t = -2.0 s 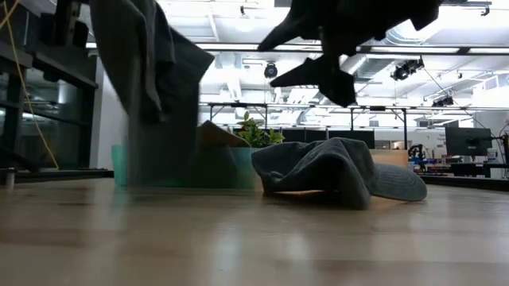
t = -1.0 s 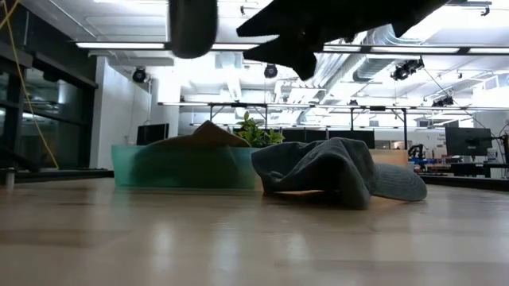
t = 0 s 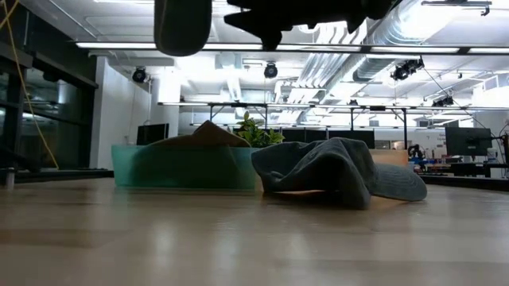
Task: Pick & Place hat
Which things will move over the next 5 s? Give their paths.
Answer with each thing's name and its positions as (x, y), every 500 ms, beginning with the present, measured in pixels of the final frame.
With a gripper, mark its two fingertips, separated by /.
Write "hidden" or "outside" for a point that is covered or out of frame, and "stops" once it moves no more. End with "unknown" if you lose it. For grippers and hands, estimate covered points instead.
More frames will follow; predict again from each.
dark gray baseball cap: (183, 12) (185, 13) (181, 13) (185, 10) (184, 13) (182, 16) (177, 27) (209, 42) (267, 55) (326, 68) (327, 85)
robot's right gripper: (229, 0)/(225, 18) (212, 6)/(207, 24) outside/(178, 13) outside (186, 9)/(185, 9) (187, 21)/(187, 22) (199, 50)/(199, 51) (225, 41)/(225, 41) (285, 46)/(285, 46) (342, 69)/(342, 70) (356, 90)/(356, 90)

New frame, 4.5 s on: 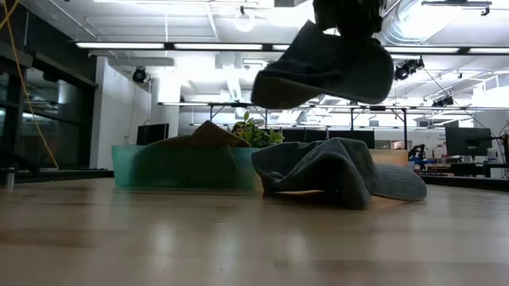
dark gray baseball cap: (326, 68) (327, 85) (328, 103) (324, 118) (315, 126) (314, 135) (313, 140) (315, 148) (317, 158) stops
robot's right gripper: (342, 69)/(342, 70) (356, 90)/(356, 90) (348, 105)/(348, 105) (349, 125)/(349, 125) (331, 130)/(331, 130) (336, 139)/(336, 139) (338, 143)/(337, 144) (337, 141)/(332, 145) (340, 140)/(333, 143) (326, 110)/(322, 116) (320, 86)/(317, 96)

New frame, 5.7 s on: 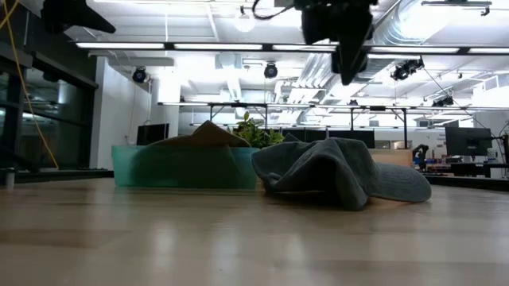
gray baseball cap: (338, 173) (338, 173) (338, 173) (338, 173) (338, 173) (344, 173) (353, 173) (359, 173) (361, 160) (346, 141) (321, 124)
robot's left gripper: (114, 25)/outside (121, 43)/(119, 1) (154, 95)/(169, 58) (201, 155)/(225, 123) (249, 182)/(278, 155) (280, 187)/(310, 160) (289, 181)/(311, 161) (301, 171)/(301, 171) (303, 167)/(303, 167) (315, 78)/(315, 78) (326, 37)/(326, 37)
robot's right gripper: (347, 70)/(346, 85) (380, 71)/(378, 90) (445, 108)/(434, 120) outside/(494, 118) (507, 97)/(489, 110) (495, 94)/(477, 106) (493, 92)/(475, 105) (491, 91)/(474, 104) (482, 86)/(465, 100) (474, 79)/(457, 94) (441, 70)/(426, 83)

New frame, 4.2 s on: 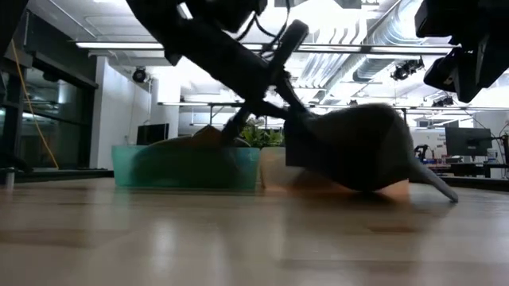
gray baseball cap: (362, 151) (336, 134) (310, 117) (290, 114) (273, 121) (251, 111) (231, 100) (211, 89) (196, 76) (199, 57) (196, 59)
robot's left gripper: (313, 125)/(313, 125) (325, 55)/(325, 55) (329, 14)/(329, 14) (283, 36)/(283, 36) (257, 62)/(257, 62) (250, 45)/(250, 45) (253, 14)/(253, 14) (244, 8)/(244, 8) outside outside outside
robot's right gripper: (483, 86)/(466, 100) (455, 70)/(440, 85) (430, 63)/(416, 76) (405, 58)/(391, 69) (380, 90)/(365, 113) (363, 82)/(354, 121) (320, 96)/(314, 129) (321, 94)/(305, 120) (308, 82)/(293, 108) (301, 56)/(285, 84) (275, 51)/(257, 80)

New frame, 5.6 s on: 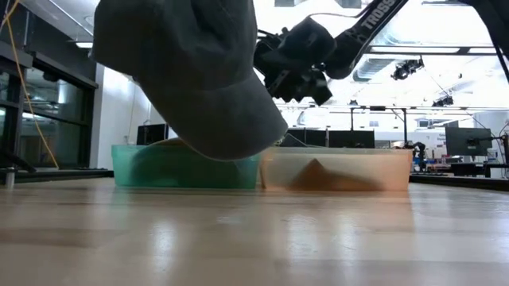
gray baseball cap: (188, 61) (186, 61) (200, 64) (211, 65) (217, 67) (213, 72) (210, 74) (220, 64) (229, 54) (238, 46) (244, 44)
robot's left gripper: outside outside outside outside outside outside outside (157, 1)/outside (132, 51)/(139, 21) (124, 104)/(127, 71) (121, 139)/(120, 102)
robot's right gripper: (264, 58)/(241, 89) (261, 47)/(233, 81) (267, 34)/(241, 63) (260, 39)/(253, 49) (258, 43)/(257, 44) (251, 48)/(251, 49) (247, 52)/(246, 53) (245, 33)/(245, 34) (255, 16)/(254, 17) (251, 20)/(251, 21) (252, 27)/(252, 28)

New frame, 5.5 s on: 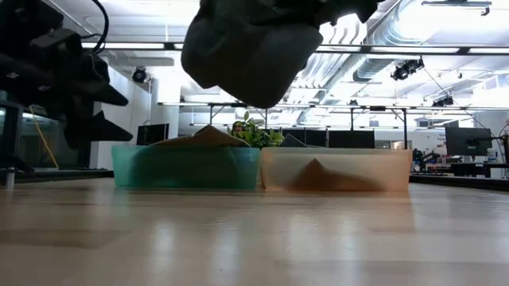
dark gray baseball cap: (318, 160) (318, 160) (318, 160) (318, 160) (318, 160) (318, 160) (319, 161) (324, 164) (329, 167) (333, 167) (336, 168)
gray baseball cap: (251, 43) (269, 41) (291, 43) (309, 48) (319, 56) (321, 74) (316, 105) (322, 122) (326, 136) (325, 139) (324, 142)
robot's left gripper: (130, 136)/(126, 105) (125, 144)/(122, 129) (133, 135)/(129, 120) (135, 125)/(131, 108) stops
robot's right gripper: (255, 21)/(255, 22) (265, 26)/(265, 27) (287, 23)/(287, 23) (303, 56)/(304, 56) (317, 68)/(317, 68) (324, 85)/(324, 85) (315, 118)/(315, 117) (325, 139)/(325, 139) (330, 155)/(329, 153) (327, 155)/(325, 153) (354, 155)/(348, 151)

